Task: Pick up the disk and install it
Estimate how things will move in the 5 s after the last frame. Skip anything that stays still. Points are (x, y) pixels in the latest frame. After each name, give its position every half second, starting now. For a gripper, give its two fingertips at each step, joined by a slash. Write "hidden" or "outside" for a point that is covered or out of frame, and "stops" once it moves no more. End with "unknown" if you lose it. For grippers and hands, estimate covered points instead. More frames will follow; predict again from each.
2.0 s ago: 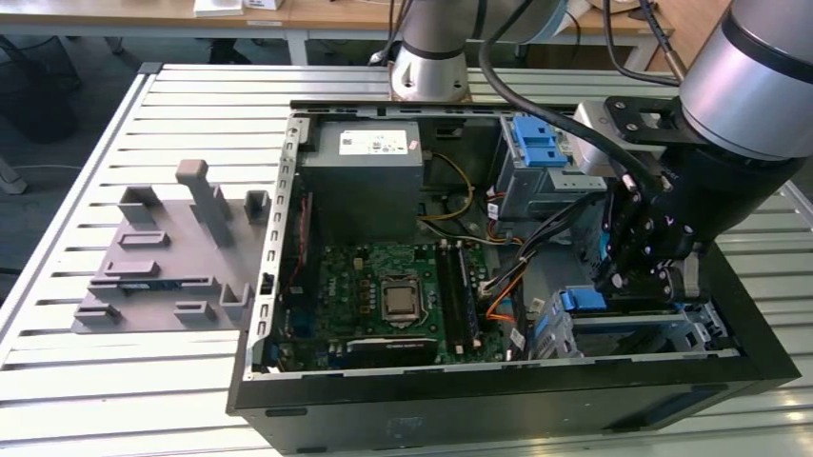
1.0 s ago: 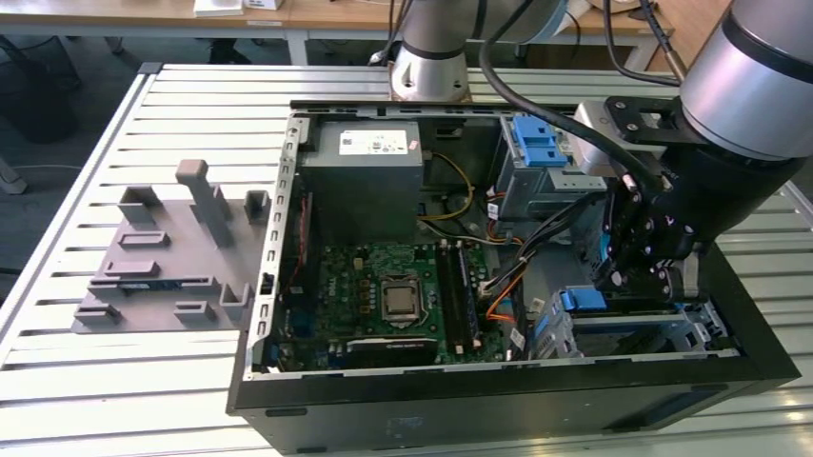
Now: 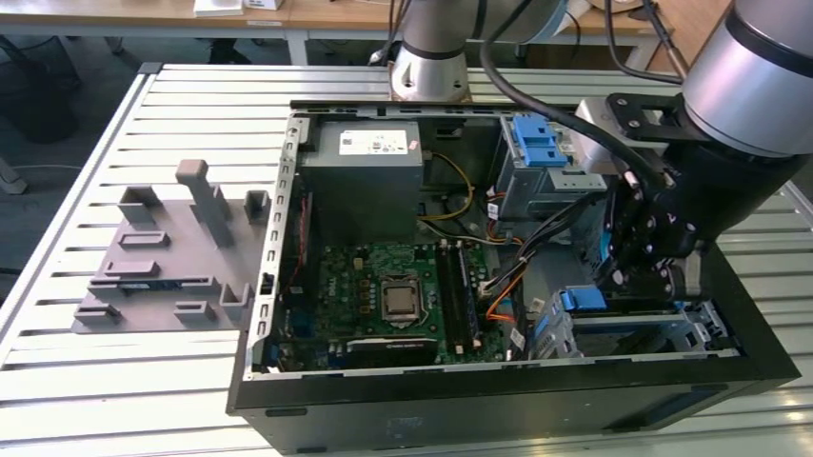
gripper: (607, 284)/(608, 285) (610, 281)/(610, 282) (615, 274)/(615, 275) (620, 267)/(620, 268) (620, 267)/(620, 267) (617, 260)/(617, 261) (618, 258)/(618, 259) (619, 251)/(619, 252) (615, 242)/(615, 243) (615, 235)/(615, 236) (615, 230)/(615, 231)

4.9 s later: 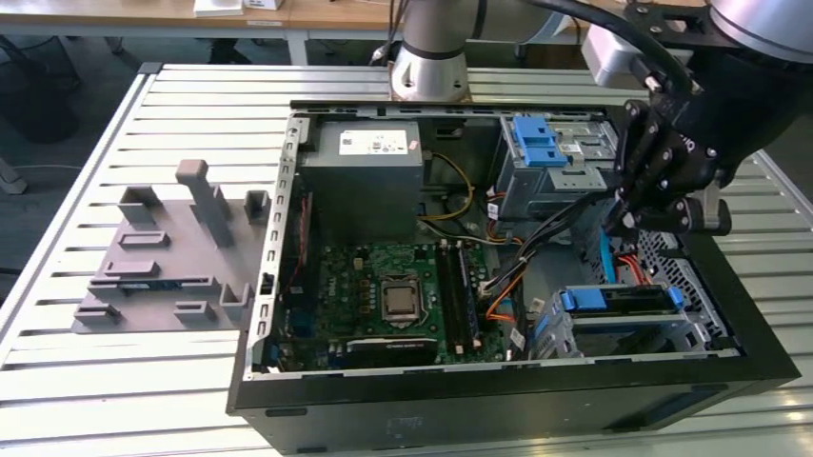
gripper: (615, 231)/(615, 231) (615, 229)/(615, 229) (621, 227)/(621, 228) (621, 227)/(621, 227) (623, 226)/(623, 227) (624, 224)/(624, 225) (624, 222)/(624, 223) stops

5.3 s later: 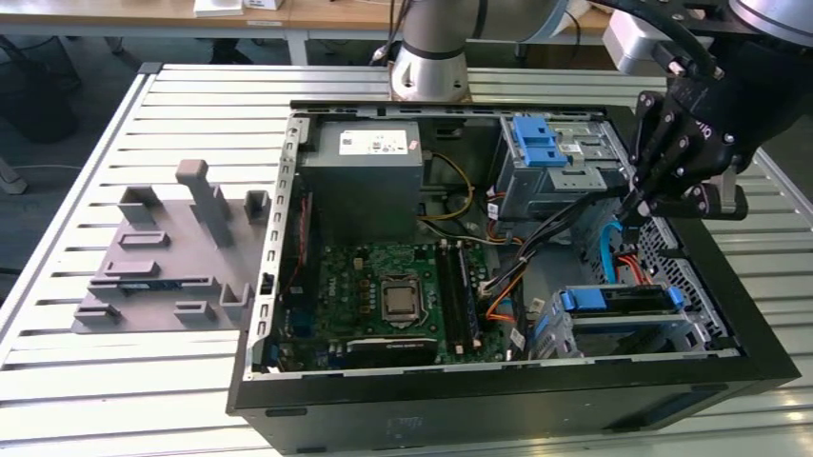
gripper: (629, 220)/(629, 221) (628, 218)/(630, 224) (626, 215)/(631, 228) (624, 213)/(632, 233) (623, 216)/(630, 235) (621, 218)/(629, 238) (622, 223)/(627, 238) (624, 232)/(624, 233) (626, 237)/(626, 237) (629, 243)/(632, 250) (631, 250)/(635, 257)

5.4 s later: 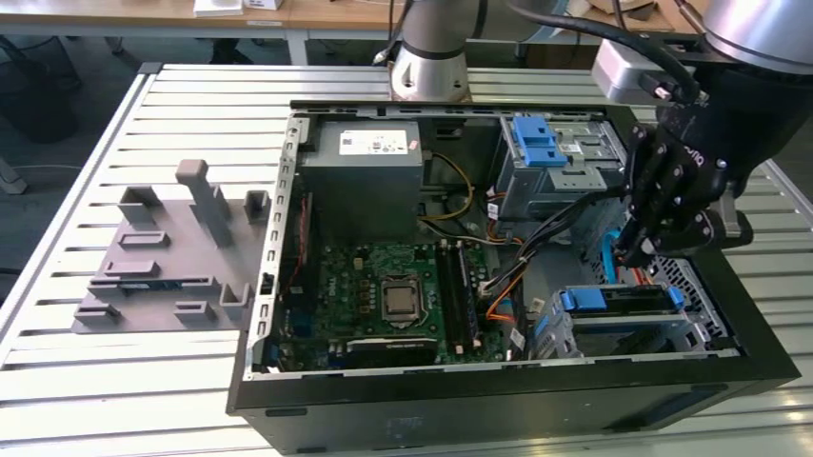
gripper: (630, 252)/(634, 260) (627, 251)/(634, 265) (627, 256)/(631, 263) (624, 253)/(626, 258) (620, 247)/(622, 253) (620, 257)/(623, 262) (620, 259)/(622, 264) (620, 260)/(622, 265) (621, 267)/(623, 273) (622, 271)/(624, 277) (622, 274)/(624, 279)

